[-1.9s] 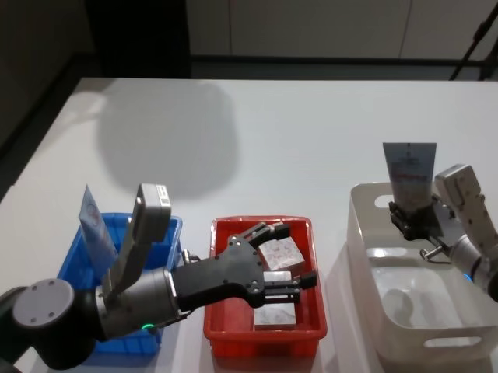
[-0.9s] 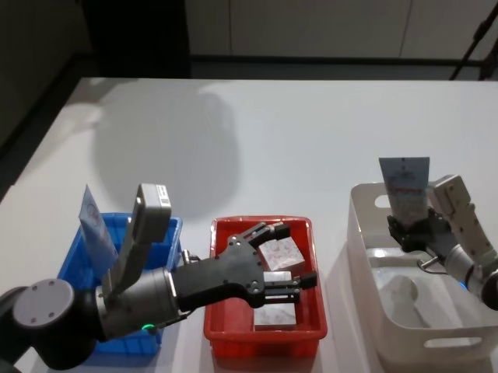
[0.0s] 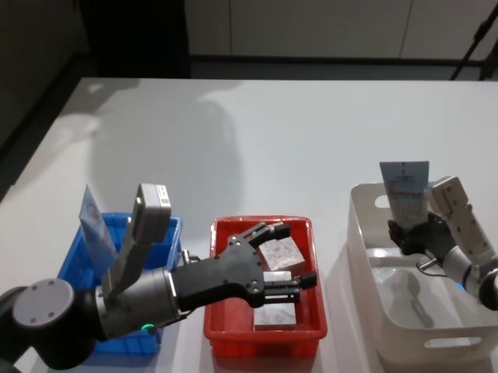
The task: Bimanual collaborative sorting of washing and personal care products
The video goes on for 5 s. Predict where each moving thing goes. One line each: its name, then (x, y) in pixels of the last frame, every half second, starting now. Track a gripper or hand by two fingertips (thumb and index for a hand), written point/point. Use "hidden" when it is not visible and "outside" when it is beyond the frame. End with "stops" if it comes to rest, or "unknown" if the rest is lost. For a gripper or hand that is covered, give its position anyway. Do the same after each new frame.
light blue cosmetic tube: (407, 202) (399, 208) (390, 214) (387, 218) (387, 220) stops
left gripper: (288, 230)/(315, 279) (288, 230)/(315, 279) (288, 230)/(315, 279) (288, 230)/(315, 279) (288, 230)/(315, 279) (288, 230)/(315, 279) (288, 230)/(315, 279) (288, 230)/(315, 279) (280, 228)/(309, 275) (250, 220)/(283, 259) (210, 211)/(248, 245)
right gripper: (391, 223)/(427, 213) (387, 225)/(425, 211) (384, 227)/(423, 209) (384, 227)/(424, 207) (386, 222)/(428, 203) (393, 218)/(436, 196) (404, 214)/(450, 189) (413, 215)/(462, 188) (414, 213)/(465, 186) (414, 210)/(463, 184) (416, 213)/(465, 188)

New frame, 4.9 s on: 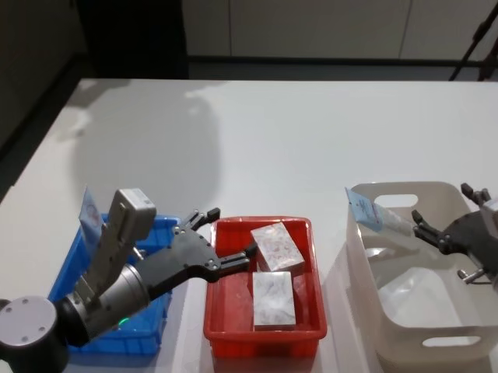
left gripper: (218, 212)/(255, 248) (177, 204)/(218, 235) (144, 199)/(188, 227) (111, 194)/(159, 218) stops
right gripper: (416, 213)/(465, 187) (416, 215)/(465, 189) (416, 215)/(465, 189) (416, 215)/(465, 189) (416, 215)/(465, 189) (415, 215)/(464, 188) (409, 214)/(457, 188) (395, 216)/(443, 189) (381, 218)/(428, 190) (367, 219)/(413, 191) (350, 222)/(395, 194)
hand on the left: outside outside outside outside outside outside (130, 24)/(123, 42) (127, 38)/(120, 56) (125, 44)/(118, 61) stops
hand on the right: outside outside outside outside outside outside (146, 28)/(144, 41) (143, 42)/(141, 54) (141, 48)/(138, 60) stops

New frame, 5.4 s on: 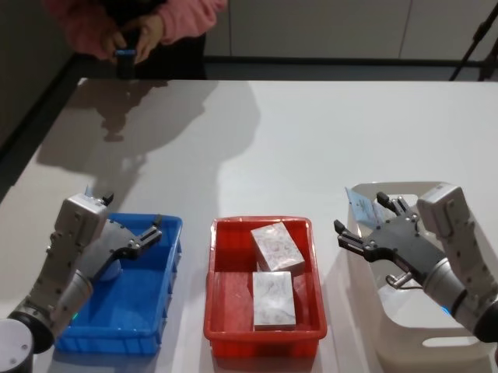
right gripper: (337, 224)/(381, 196) (326, 226)/(368, 199) (314, 228)/(355, 202) (304, 230)/(343, 205) (298, 232)/(337, 209) (292, 234)/(331, 212) (284, 235)/(323, 215) (276, 236)/(315, 218) (271, 239)/(309, 221) (267, 241)/(306, 225) (263, 243)/(302, 227)

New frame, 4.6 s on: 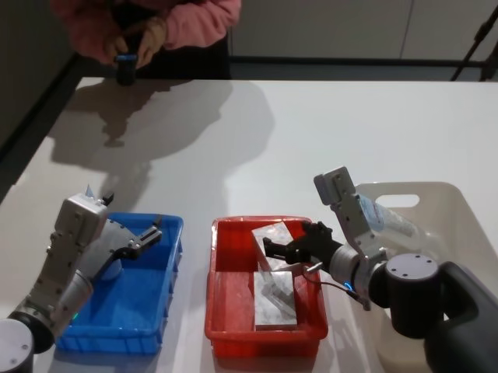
pink patterned box: (278, 249) (278, 249) (278, 249) (278, 249) (278, 249) (276, 249) (273, 249) (270, 249) (270, 249) (269, 248) (265, 240)
right gripper: (266, 242)/(305, 225) (262, 243)/(302, 228) (259, 245)/(299, 230) (258, 248)/(298, 232) (258, 252)/(297, 235) (256, 253)/(295, 236) (254, 253)/(292, 235) (252, 253)/(289, 236) (253, 255)/(291, 240) (253, 255)/(291, 241) (249, 246)/(288, 231)
hand on the left: (126, 51)/(117, 66) (126, 51)/(118, 66) (129, 51)/(121, 67) (143, 52)/(135, 69) (156, 53)/(149, 71) (164, 55)/(159, 74) (167, 60)/(161, 79) (170, 63)/(164, 82) (174, 64)/(167, 82) (178, 64)/(169, 82) (178, 62)/(169, 81)
hand on the right: (141, 54)/(138, 67) (141, 54)/(139, 67) (144, 54)/(142, 67) (157, 53)/(156, 66) (170, 53)/(170, 66) (178, 54)/(180, 67) (180, 58)/(183, 70) (183, 61)/(186, 73) (188, 62)/(191, 74) (192, 62)/(195, 73) (192, 60)/(195, 71)

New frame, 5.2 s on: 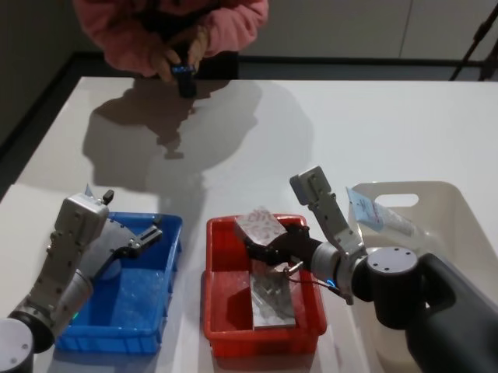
pink patterned box: (263, 237) (267, 224) (281, 211) (308, 206) (336, 203) (366, 209) (397, 214) (419, 228) (416, 235) (409, 237) (405, 232)
right gripper: (247, 242)/(286, 227) (251, 230)/(292, 212) (266, 216)/(305, 198) (293, 211)/(333, 194) (320, 208)/(361, 192) (350, 214)/(393, 199) (381, 221)/(425, 207) (402, 232)/(447, 222) (398, 239)/(443, 231) (391, 239)/(436, 233) (387, 234)/(430, 229)
hand on the left: (178, 61)/(170, 81) (179, 61)/(170, 79) (181, 56)/(173, 75) (190, 50)/(182, 70) (200, 45)/(192, 65) (213, 42)/(205, 62) (225, 38)/(217, 58) (239, 37)/(232, 58) (251, 37)/(244, 57) (262, 37)/(256, 57) (269, 41)/(262, 60)
hand on the right: (192, 59)/(195, 71) (192, 58)/(196, 70) (195, 54)/(198, 66) (204, 48)/(208, 60) (214, 43)/(218, 54) (226, 40)/(229, 50) (237, 37)/(240, 47) (251, 36)/(254, 47) (263, 36)/(265, 47) (272, 36)/(274, 47) (278, 38)/(279, 49)

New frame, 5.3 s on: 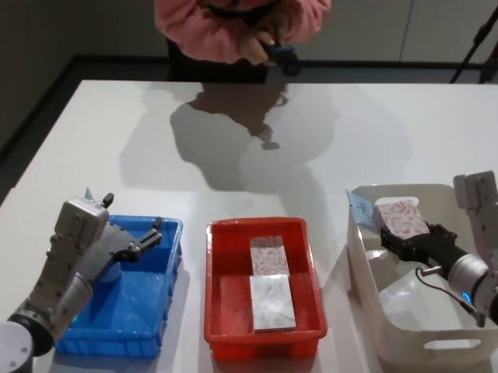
pink patterned box: (403, 229) (401, 229) (398, 228) (397, 231) (394, 250) (392, 266) stops
right gripper: (384, 232)/(427, 226) (383, 232)/(425, 226) (381, 231)/(423, 228) (379, 234)/(423, 232) (377, 236)/(421, 231) (376, 236)/(419, 230) (377, 232)/(421, 224) (385, 232)/(430, 219) (392, 232)/(439, 216) (397, 232)/(444, 212) (398, 228)/(446, 208)

